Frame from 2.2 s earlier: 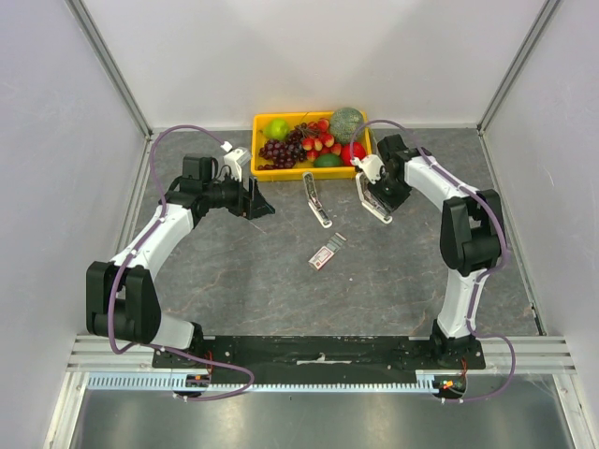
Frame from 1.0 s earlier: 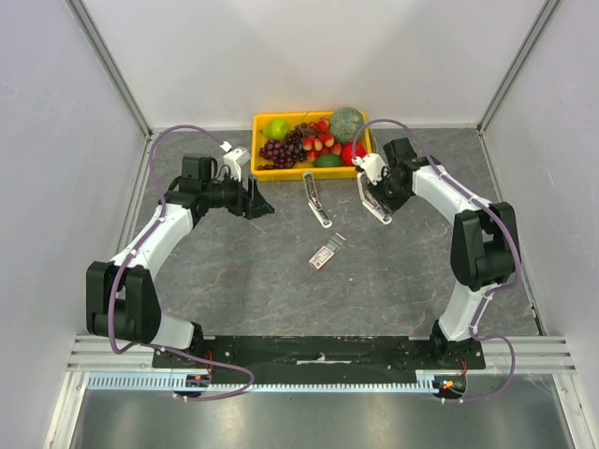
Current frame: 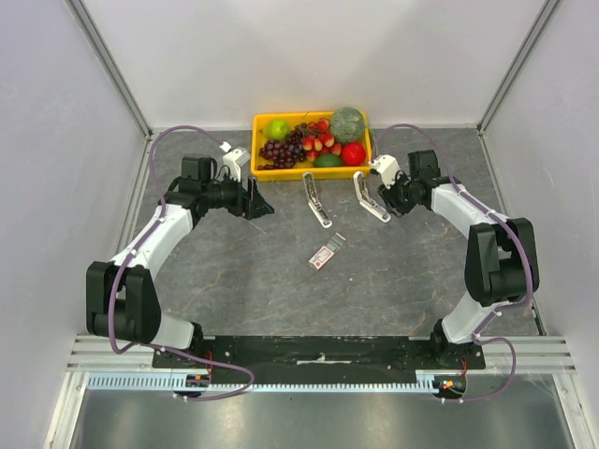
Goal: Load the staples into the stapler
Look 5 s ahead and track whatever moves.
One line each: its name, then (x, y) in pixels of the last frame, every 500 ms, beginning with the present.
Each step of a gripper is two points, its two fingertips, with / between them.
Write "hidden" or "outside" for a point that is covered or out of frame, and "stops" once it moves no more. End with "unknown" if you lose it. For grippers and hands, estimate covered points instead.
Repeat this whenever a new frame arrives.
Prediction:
white stapler: (369, 199) (367, 200) (366, 201) (366, 215) (367, 232) (367, 247) (367, 247) (370, 247) (372, 247) (376, 245) (382, 245)
robot's left gripper: (259, 204)/(273, 210) (259, 204)/(273, 210) (274, 190)/(285, 196) (303, 180)/(304, 191) (334, 218)/(332, 232) (342, 230)/(342, 246) (346, 228)/(346, 243) (353, 233)/(353, 236) (363, 236)/(363, 240) (373, 246)/(372, 256) (375, 247)/(373, 261)
robot's right gripper: (387, 210)/(393, 203) (381, 217)/(386, 211) (381, 216)/(383, 213) (383, 229)/(384, 226) (384, 251)/(383, 247) (385, 255)/(385, 251) (386, 255)/(385, 251) (386, 254)/(386, 251) (386, 254)/(385, 251) (388, 253)/(387, 249) (395, 251)/(396, 243)

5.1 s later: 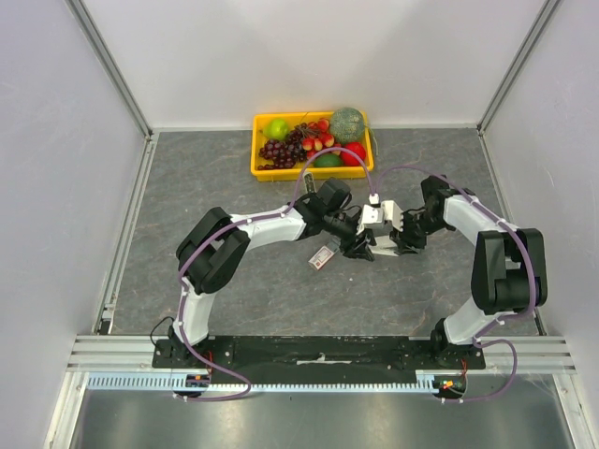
white stapler: (382, 245) (382, 246) (384, 246) (385, 248) (386, 251) (387, 251) (386, 250) (386, 249) (389, 249) (391, 239) (393, 229)
robot's left gripper: (375, 246)/(374, 259) (363, 235)/(364, 252) (362, 233)/(365, 252) (373, 236)/(374, 255) (372, 239)/(373, 255) (372, 247)/(372, 257) (372, 248)/(372, 256) (372, 248)/(372, 256) (372, 247)/(373, 255) (379, 230)/(380, 238) (371, 221)/(376, 240)
robot's right gripper: (396, 252)/(397, 242) (404, 234)/(406, 225) (397, 238)/(399, 232) (392, 241)/(392, 239) (393, 242)/(393, 240) (400, 244)/(401, 241) (395, 251)/(395, 251) (390, 261)/(390, 261) (395, 247)/(396, 247) (423, 221)/(426, 219) (426, 218)/(439, 203)

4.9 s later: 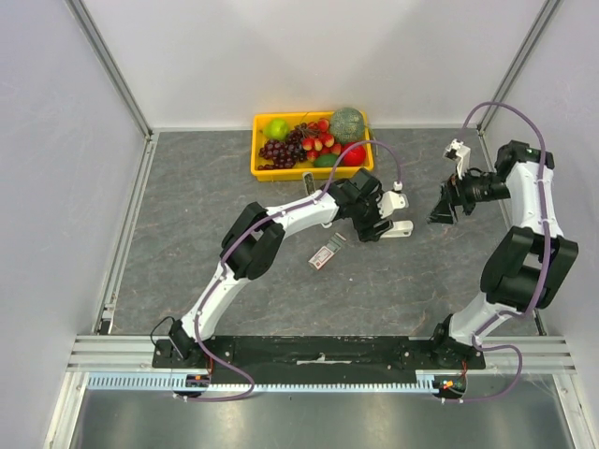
robot's left gripper: (372, 220)/(377, 240) (337, 185)/(349, 213) (251, 205)/(271, 229) (245, 220)/(265, 243) stops
robot's right gripper: (425, 219)/(437, 204) (440, 185)/(472, 166) (354, 211)/(369, 190) (337, 229)/(342, 218) (334, 237)/(336, 230) (333, 244)/(334, 240) (332, 249)/(333, 245) (334, 247)/(334, 246) (334, 247)/(334, 247) (335, 240)/(335, 240) (344, 229)/(344, 228)

